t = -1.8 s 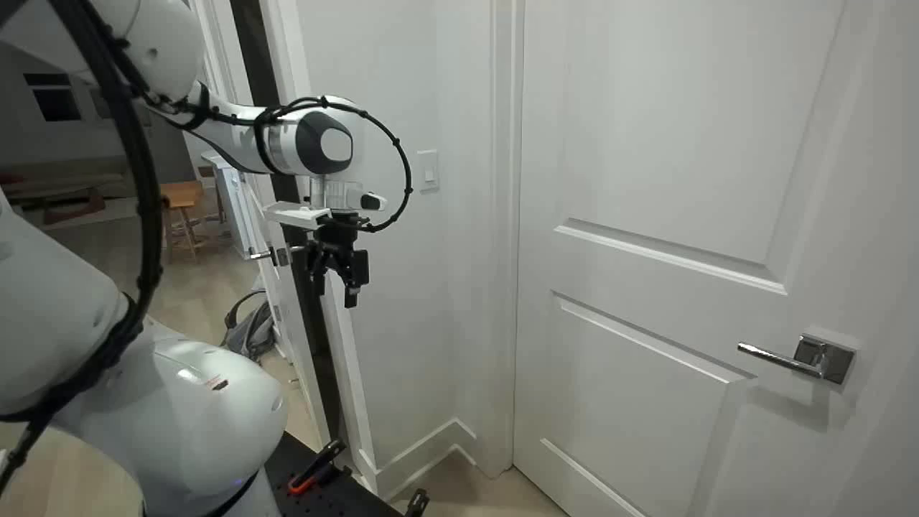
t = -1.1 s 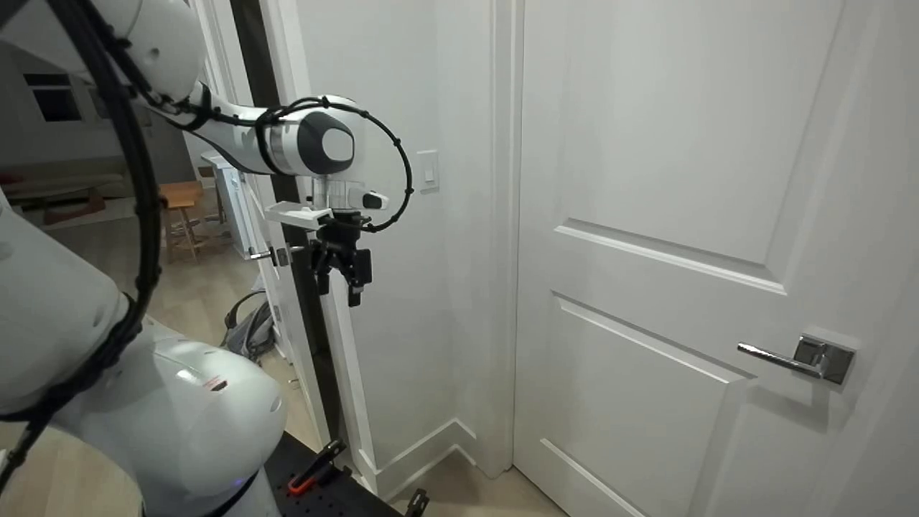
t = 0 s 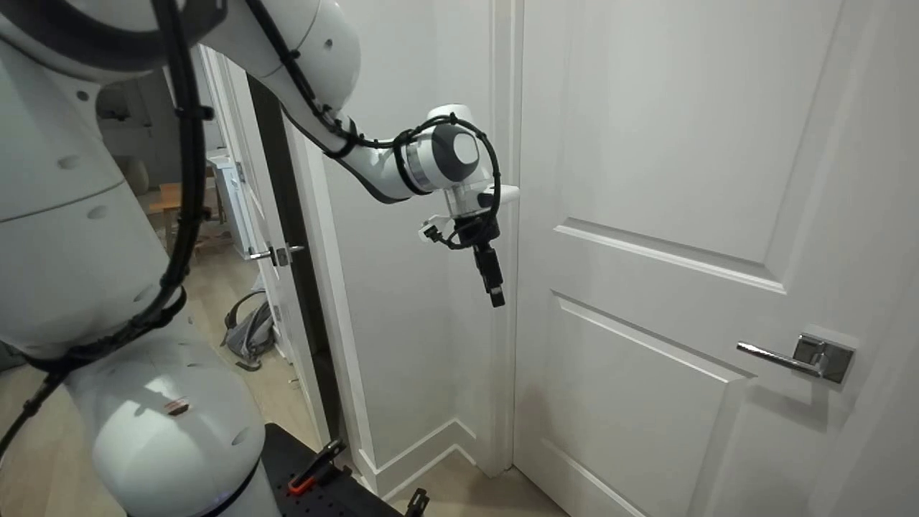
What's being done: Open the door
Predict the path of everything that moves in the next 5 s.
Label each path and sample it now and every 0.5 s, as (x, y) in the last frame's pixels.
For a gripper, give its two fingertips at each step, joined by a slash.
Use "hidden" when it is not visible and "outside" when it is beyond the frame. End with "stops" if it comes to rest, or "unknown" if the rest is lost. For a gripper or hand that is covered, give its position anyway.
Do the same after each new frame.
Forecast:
gripper: (500, 305)/(492, 292) (546, 311)/(551, 294) (598, 322)/(618, 302) (663, 344)/(688, 319) (696, 358)/(717, 329) (690, 358)/(713, 332) (712, 362)/(738, 346) (759, 365)/(783, 345) (750, 367)/(777, 342) (750, 369)/(771, 342) (763, 383)/(782, 355)

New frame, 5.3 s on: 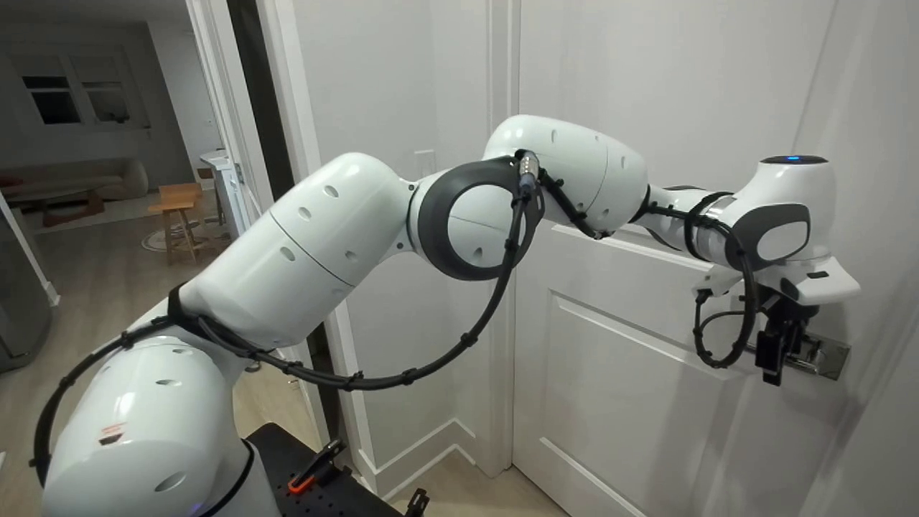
gripper: (775, 382)/(792, 352) (784, 384)/(800, 354) (789, 380)/(797, 364) (791, 378)/(793, 375) (791, 379)/(793, 375) (798, 383)/(799, 379) (803, 384)/(805, 380) (812, 398)/(812, 394) (824, 404)/(823, 399) (830, 404)/(829, 399) (833, 402)/(832, 397)

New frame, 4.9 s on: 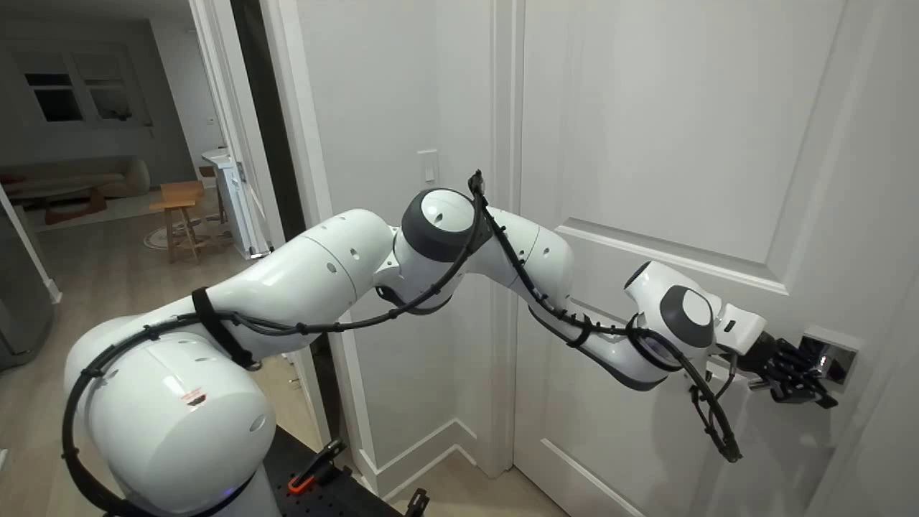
gripper: (832, 403)/(831, 398) (836, 398)/(834, 394) (837, 392)/(835, 388) (838, 388)/(837, 384) (840, 386)/(838, 382) (841, 384)/(840, 380) stops

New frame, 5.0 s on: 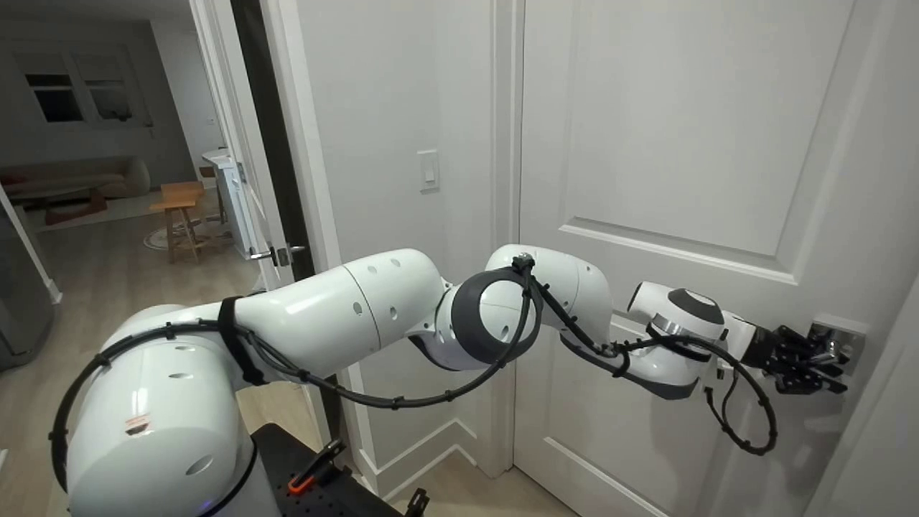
gripper: (840, 388)/(837, 374) (822, 415)/(819, 378) (805, 421)/(811, 383) (798, 413)/(810, 376) (801, 400)/(815, 364) (798, 388)/(814, 353) (790, 371)/(806, 336) (791, 350)/(808, 315) (797, 328)/(815, 293) (798, 320)/(817, 288) (778, 314)/(797, 291)

